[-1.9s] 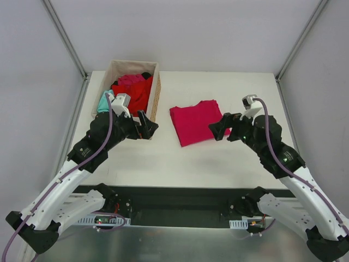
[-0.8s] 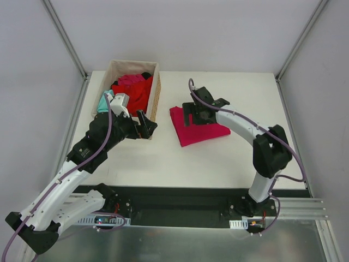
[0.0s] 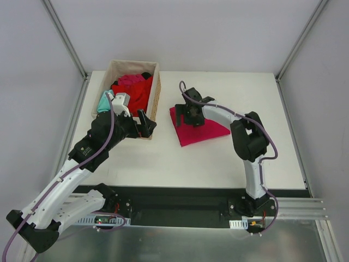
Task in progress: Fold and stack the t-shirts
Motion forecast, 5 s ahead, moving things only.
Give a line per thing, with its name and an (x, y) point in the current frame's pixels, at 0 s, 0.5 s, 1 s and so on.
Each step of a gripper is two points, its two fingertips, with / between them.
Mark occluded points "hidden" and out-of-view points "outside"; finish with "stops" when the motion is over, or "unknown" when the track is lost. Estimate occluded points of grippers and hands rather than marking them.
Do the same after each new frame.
folded magenta t-shirt: (198, 123) (207, 115) (220, 106) (232, 101) (240, 99) (240, 99) (240, 99) (241, 98) (244, 94) (246, 88) (246, 87)
robot's left gripper: (137, 121)/(156, 123) (134, 120)/(153, 121) (133, 119)/(152, 120) (130, 118)/(150, 119) (129, 117)/(149, 118) (131, 118)/(150, 119) (130, 118)/(149, 119) (127, 118)/(147, 118) (125, 118)/(146, 119) (127, 119)/(147, 119) (144, 100)/(164, 101)
robot's right gripper: (178, 126)/(194, 126) (186, 116)/(201, 119) (200, 104)/(214, 110) (216, 94)/(227, 103) (226, 87)/(237, 97) (219, 108)/(235, 115) (229, 125)/(245, 131) (237, 117)/(252, 124) (246, 107)/(259, 117) (255, 99)/(266, 110) (217, 85)/(233, 94)

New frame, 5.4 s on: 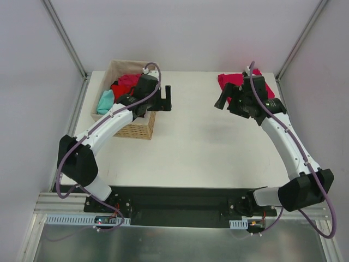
wicker laundry basket: (129, 99) (128, 99) (128, 99) (116, 94) (104, 89) (92, 85) (87, 85) stops
red t-shirt: (134, 97) (133, 97) (133, 97) (120, 93) (107, 88) (94, 84) (88, 83) stops
robot's left gripper: (151, 104)/(170, 105) (145, 99)/(165, 100) (147, 106)/(163, 106) (138, 104)/(139, 104) (121, 94)/(121, 94) (112, 90)/(113, 90) (95, 85)/(111, 79) (104, 86)/(125, 82) (113, 130)/(131, 123) (108, 118)/(125, 110) (93, 111)/(109, 102)
robot's right gripper: (216, 105)/(233, 111) (218, 106)/(236, 112) (217, 108)/(235, 113) (216, 109)/(234, 115) (214, 110)/(232, 115) (210, 113)/(228, 117) (205, 116)/(222, 119) (200, 120)/(218, 122) (200, 122)/(218, 123) (201, 125)/(219, 127) (200, 126)/(218, 127)

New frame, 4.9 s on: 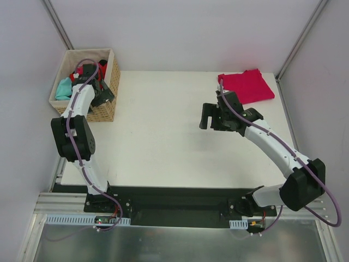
folded magenta t-shirt: (246, 87) (246, 87) (246, 87) (246, 87) (246, 87) (246, 87) (249, 87) (258, 87) (263, 87) stops
robot's left gripper: (93, 111)/(110, 102) (90, 111)/(107, 103) (96, 109)/(113, 100) (116, 107)/(136, 100) (123, 113)/(142, 107) (127, 112)/(146, 107) (127, 113)/(146, 109) (128, 114)/(146, 109) (122, 103)/(142, 98) (78, 83)/(97, 74) (79, 85)/(97, 77)
robot's right gripper: (201, 126)/(219, 127) (200, 128)/(217, 129) (202, 123)/(220, 125) (200, 106)/(215, 110) (204, 94)/(217, 100) (214, 84)/(223, 93) (218, 79)/(227, 90) (227, 77)/(236, 89) (225, 81)/(235, 91) (183, 93)/(198, 93) (186, 124)/(202, 121)

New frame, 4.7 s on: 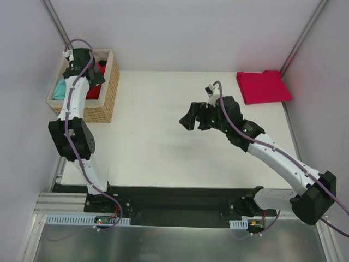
red t-shirt: (86, 85) (86, 85) (86, 85) (104, 57) (164, 122) (182, 140) (176, 118) (147, 99) (127, 90) (154, 108) (168, 119)
robot's left gripper: (80, 91)/(98, 83) (78, 85)/(96, 78) (89, 88)/(89, 88) (99, 37)/(100, 37) (159, 81)/(160, 81) (169, 109)/(169, 109) (172, 78)/(173, 78) (152, 69)/(153, 70) (121, 38)/(122, 38) (190, 117)/(206, 124) (166, 83)/(186, 87)
robot's right gripper: (181, 120)/(196, 118) (186, 125)/(202, 122) (184, 128)/(200, 125) (177, 137)/(193, 131) (185, 137)/(201, 132) (190, 141)/(207, 136) (191, 142)/(208, 137) stops

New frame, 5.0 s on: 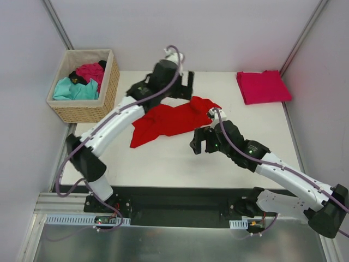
robot's left gripper: (171, 86)/(191, 91) (122, 99)/(141, 95) (117, 104)/(132, 99) (117, 108)/(128, 103) (121, 106)/(127, 103) (124, 105)/(124, 105) (125, 105)/(134, 101) (123, 108)/(134, 104) (120, 112)/(130, 109) (127, 109)/(127, 109) (127, 109)/(127, 109)
robot's right gripper: (191, 144)/(208, 139) (188, 144)/(205, 139) (193, 145)/(210, 140) (193, 146)/(210, 141) (192, 148)/(210, 142) (192, 148)/(209, 143) (191, 149)/(208, 143) (192, 148)/(209, 143) (193, 149)/(210, 144) (193, 150)/(210, 145) (160, 152)/(175, 145)

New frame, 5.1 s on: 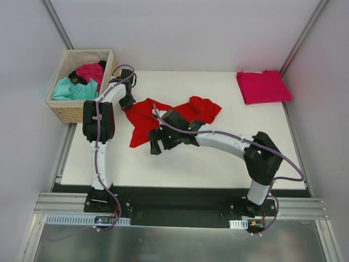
red t-shirt: (168, 119) (168, 119) (168, 119) (168, 119) (168, 119) (169, 120) (169, 119) (173, 109) (185, 126) (191, 139) (190, 129)
robot's left gripper: (128, 109)/(128, 109) (129, 109)/(129, 109) (130, 108)/(130, 108) (130, 108)/(130, 108) (130, 108)/(130, 108) (130, 109)/(130, 108) (129, 108)/(129, 107) (122, 70)/(122, 70) (98, 69)/(99, 69) (95, 70)/(96, 70) (109, 57)/(110, 57)
robot's right gripper: (152, 153)/(166, 145) (128, 162)/(140, 155) (127, 149)/(140, 142) (141, 138)/(154, 127) (136, 150)/(148, 137) (142, 142)/(145, 140) (164, 138)/(164, 138) (236, 84)/(236, 84) (288, 105)/(288, 105) (287, 109)/(287, 109) (270, 83)/(270, 83)

